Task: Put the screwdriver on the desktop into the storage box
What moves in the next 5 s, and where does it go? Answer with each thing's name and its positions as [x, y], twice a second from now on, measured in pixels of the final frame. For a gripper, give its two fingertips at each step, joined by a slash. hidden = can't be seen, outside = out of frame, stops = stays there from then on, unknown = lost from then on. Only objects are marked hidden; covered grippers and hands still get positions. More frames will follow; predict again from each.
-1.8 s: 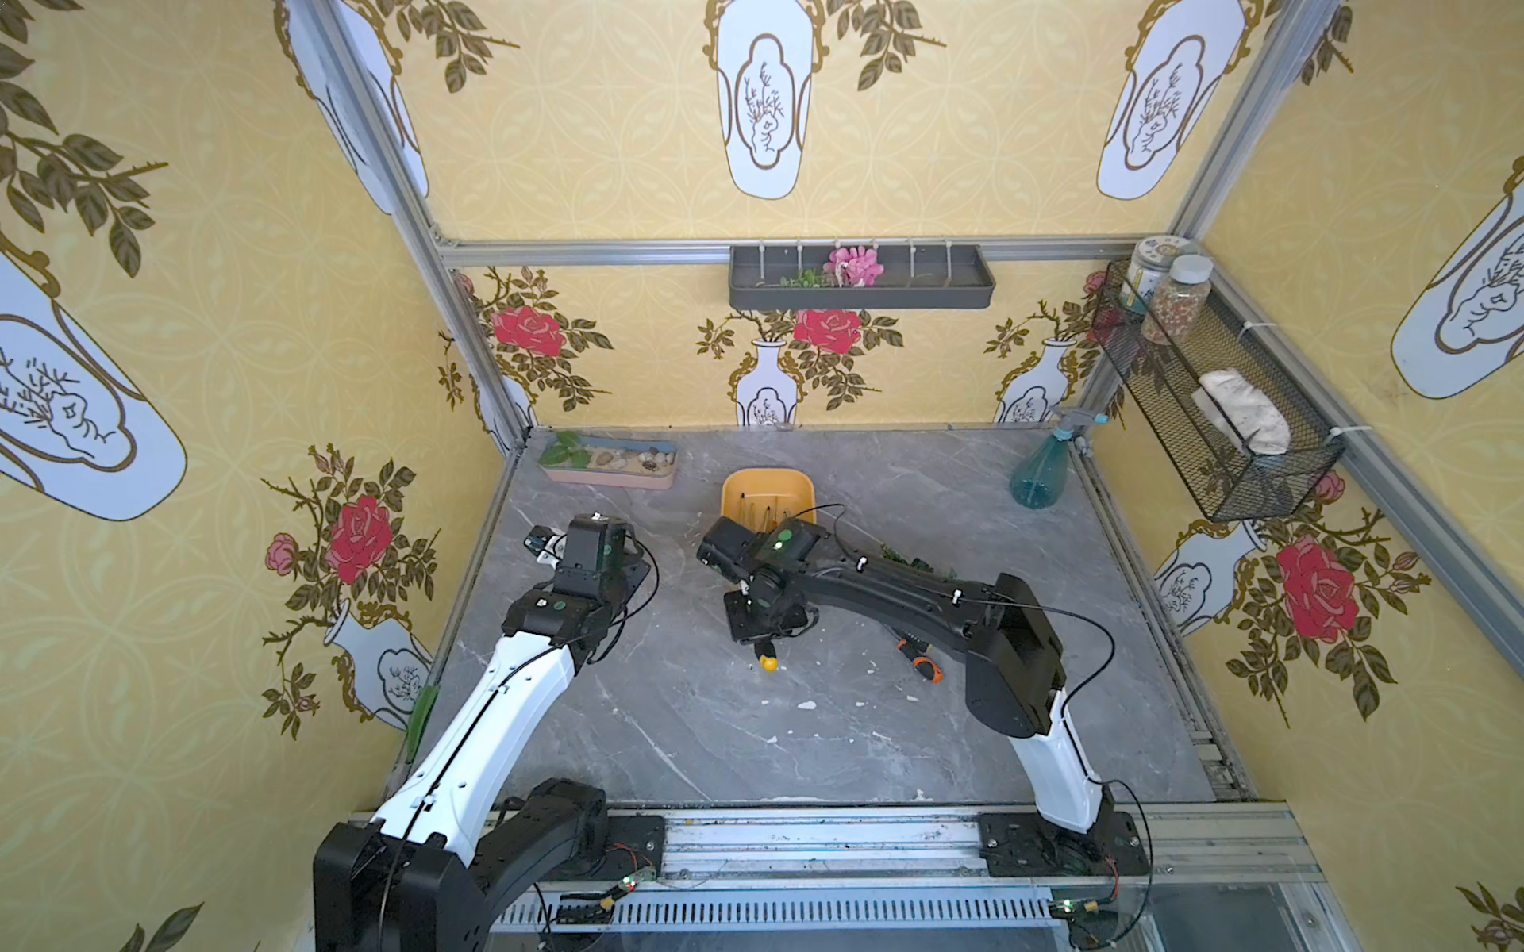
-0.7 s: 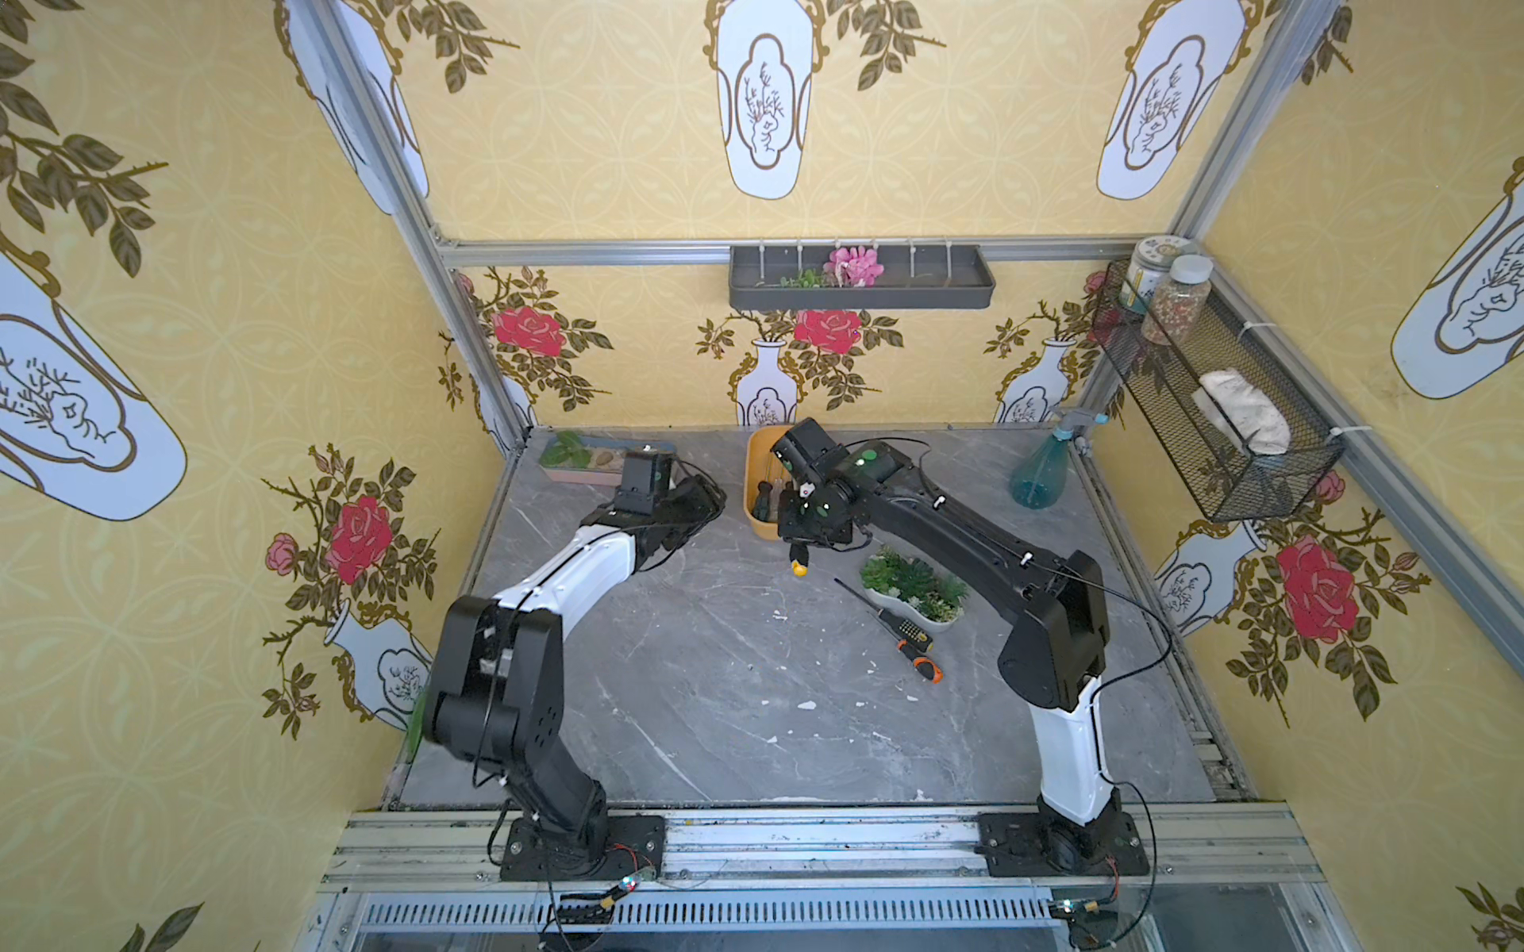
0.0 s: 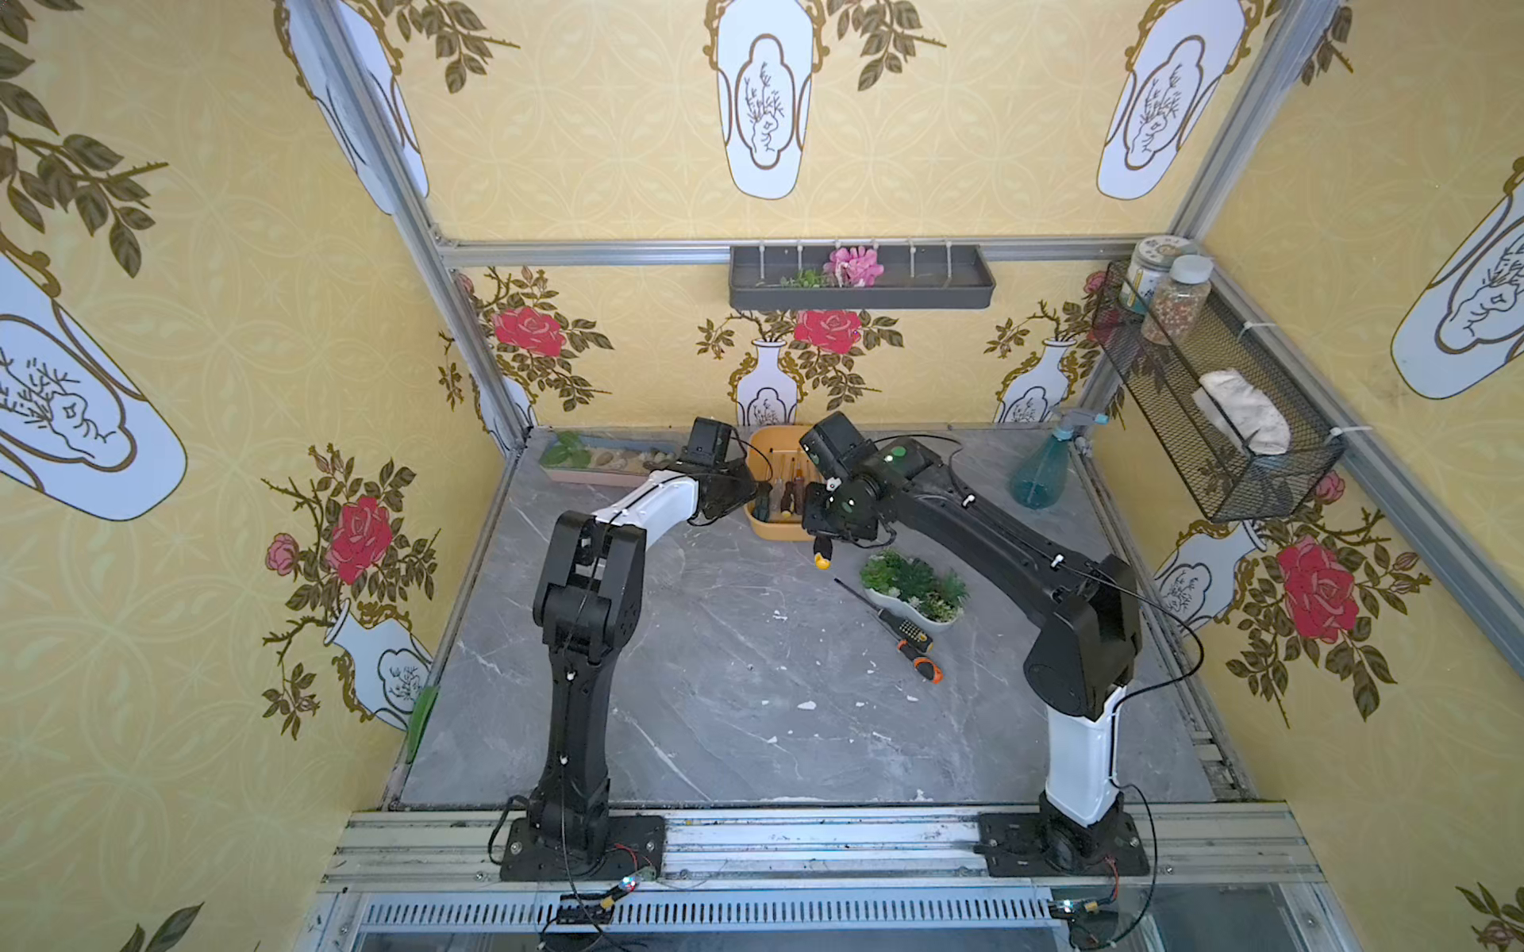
yellow storage box: [791, 483] [787, 488] [776, 545] [783, 571] stops
yellow-capped screwdriver: [822, 543] [826, 551] [810, 562] [795, 593] stops
orange and black screwdriver: [912, 652] [912, 652] [912, 652] [912, 652] [912, 652] [912, 652] [908, 656] [892, 666] [887, 670] [876, 665] [830, 626]
robot's left gripper: [740, 496]/[757, 486] [744, 507]/[747, 506] [738, 573]/[741, 571] [731, 612]/[747, 601] [718, 597]/[733, 582] [714, 591]/[729, 575] [710, 599]/[726, 582] stops
robot's right gripper: [816, 526]/[827, 528] [823, 532]/[833, 534] [801, 548]/[811, 549] [777, 588]/[788, 588] [786, 576]/[819, 573] [886, 653]/[924, 643] [892, 666]/[930, 661] [879, 674]/[901, 669] [877, 668]/[888, 665] [879, 673]/[889, 670] [811, 608]/[822, 607]

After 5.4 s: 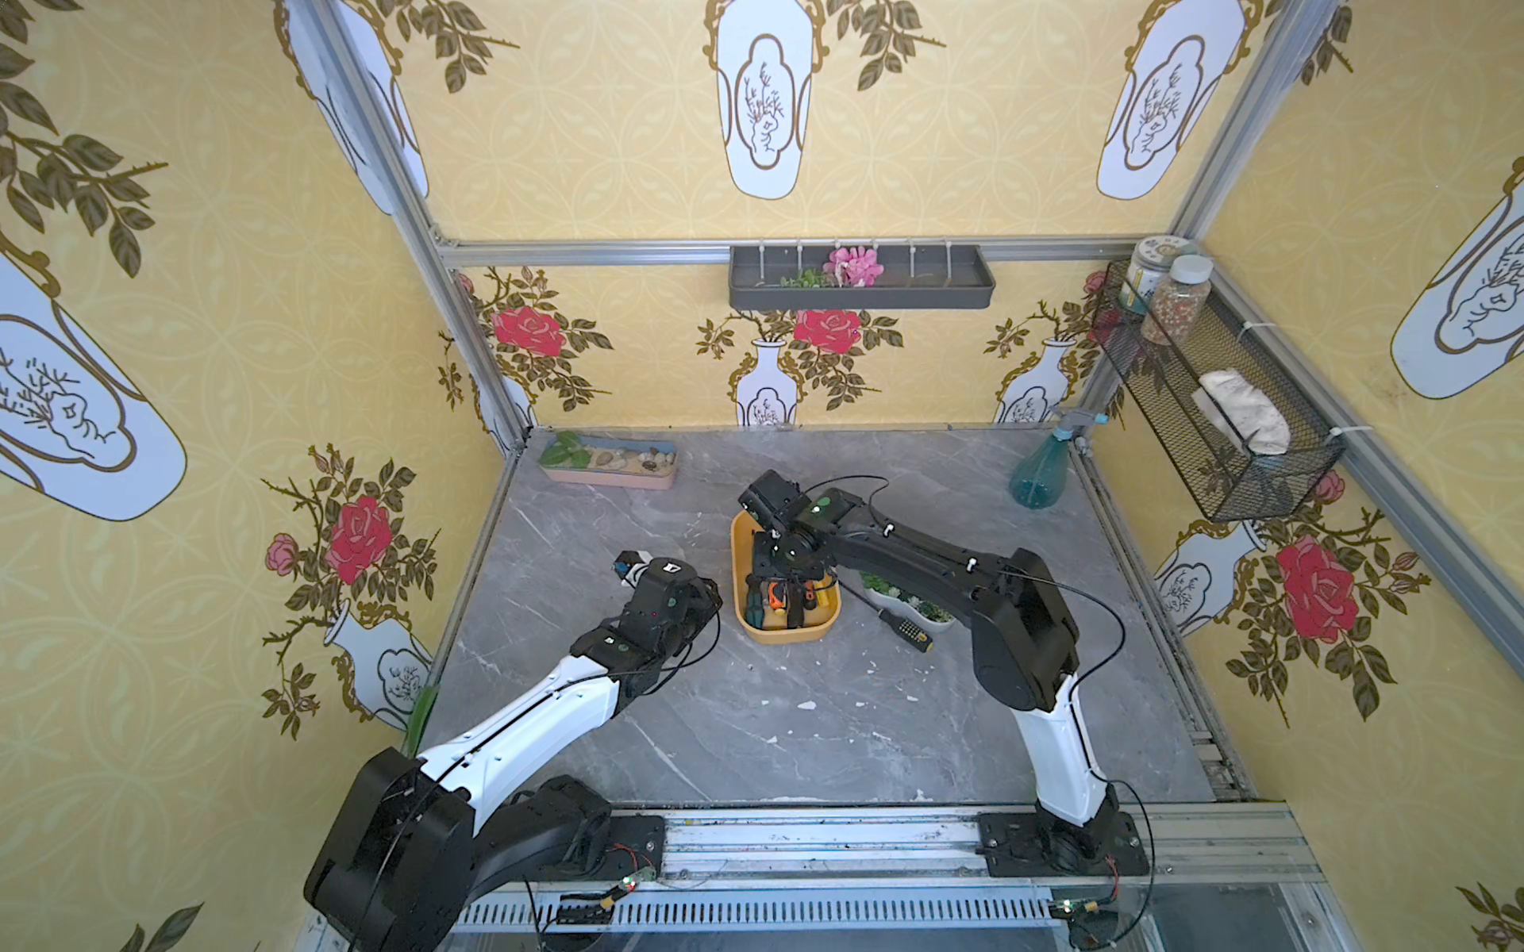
black-handled screwdriver: [891, 619] [891, 619] [891, 619] [891, 619] [891, 619] [891, 620] [891, 622] [890, 627] [877, 629] [823, 593] [790, 584]
robot's right gripper: [769, 569]/[779, 570] [756, 581]/[784, 583] [823, 584]/[858, 578] [880, 634]/[917, 622] [877, 634]/[912, 621] [881, 640]/[911, 628] [892, 638]/[911, 630] [890, 640]/[903, 634] [877, 636]/[892, 632] [786, 585]/[801, 585] [771, 587]/[785, 589]

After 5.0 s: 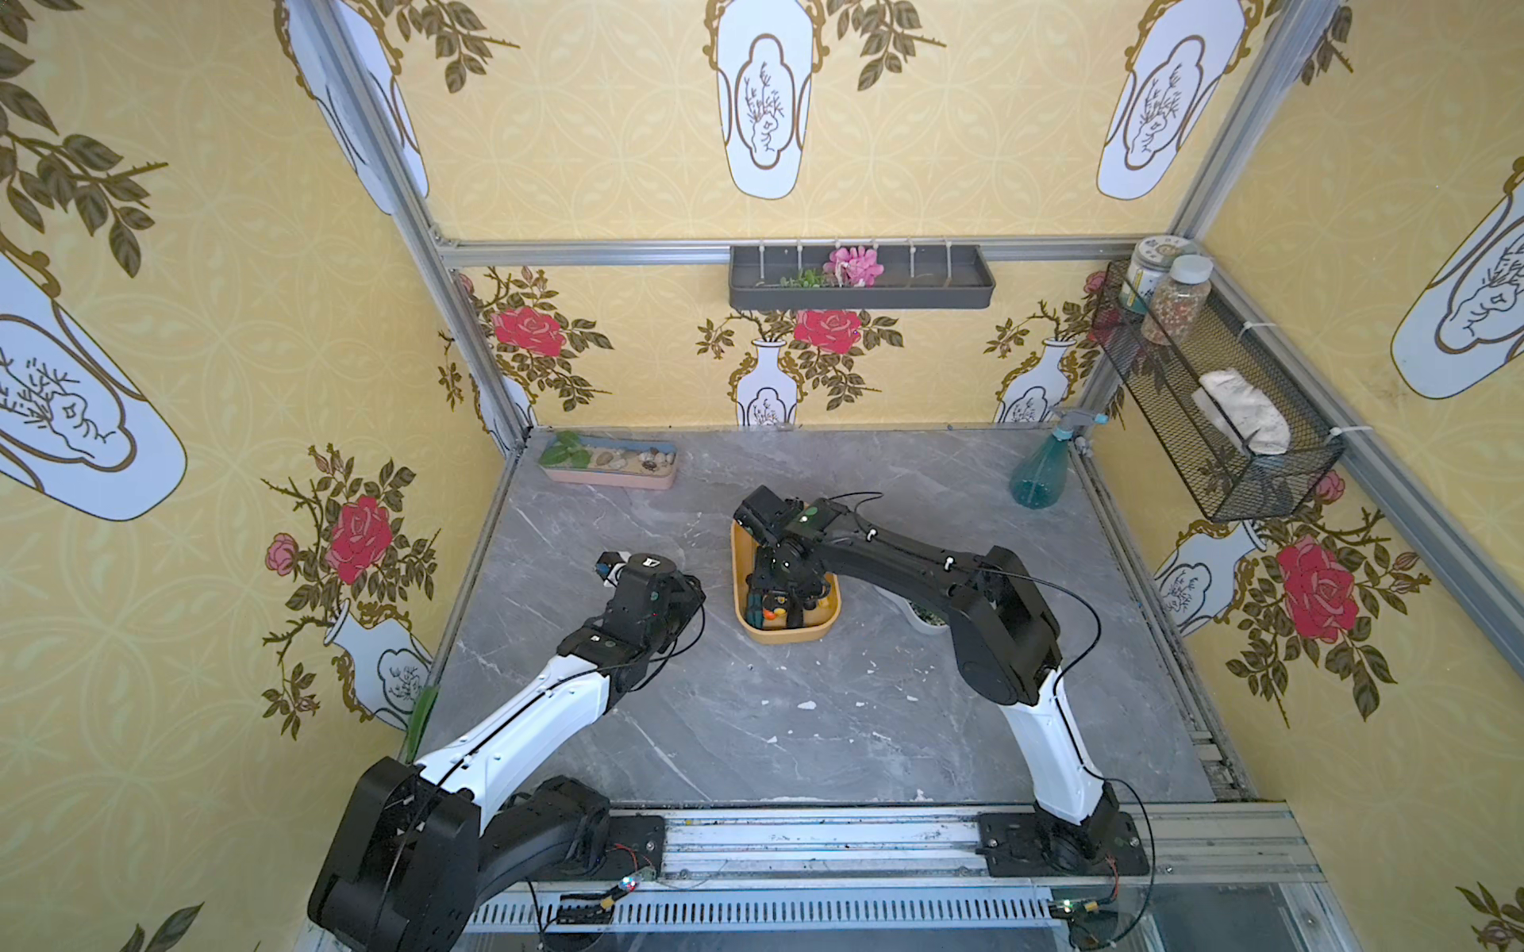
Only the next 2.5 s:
robot's left gripper: [683, 599]/[697, 579] [677, 591]/[691, 571] [612, 587]/[659, 549] [566, 569]/[622, 539] [544, 558]/[603, 531] [551, 593]/[610, 573]
robot's right gripper: [771, 587]/[785, 589] [783, 561]/[831, 563] [994, 588]/[1054, 597] [989, 604]/[1048, 612] [993, 577]/[1051, 588] [993, 577]/[1050, 588]

